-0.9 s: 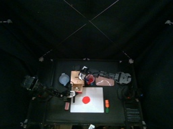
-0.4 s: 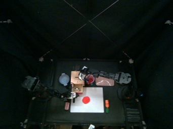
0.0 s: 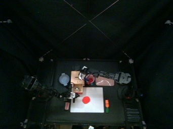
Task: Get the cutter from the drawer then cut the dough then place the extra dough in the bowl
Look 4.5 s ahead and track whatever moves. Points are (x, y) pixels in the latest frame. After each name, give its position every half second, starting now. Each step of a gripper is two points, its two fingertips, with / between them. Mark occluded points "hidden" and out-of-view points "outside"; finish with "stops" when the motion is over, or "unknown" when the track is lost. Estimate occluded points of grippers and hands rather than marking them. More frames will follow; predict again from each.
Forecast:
round metal cutter: (77, 89) (77, 89) (77, 89) (77, 89) (77, 89) (77, 89) (77, 88) (80, 88) (88, 91) (95, 93)
robot's left gripper: (76, 95)/(79, 95) (73, 93)/(75, 95) (70, 89)/(71, 92) (69, 87)/(70, 90) (69, 87)/(70, 90) (69, 87)/(70, 89) (69, 87)/(70, 89) (69, 87)/(70, 89) (69, 86)/(70, 88) (69, 83)/(70, 85)
robot's right gripper: (77, 76)/(77, 76) (75, 78)/(75, 78) (77, 89)/(77, 87) (76, 91)/(76, 87) (76, 92)/(76, 88) (76, 91)/(76, 88) (75, 90)/(75, 88) (77, 90)/(77, 88) (89, 94)/(89, 91) (95, 95)/(96, 93)

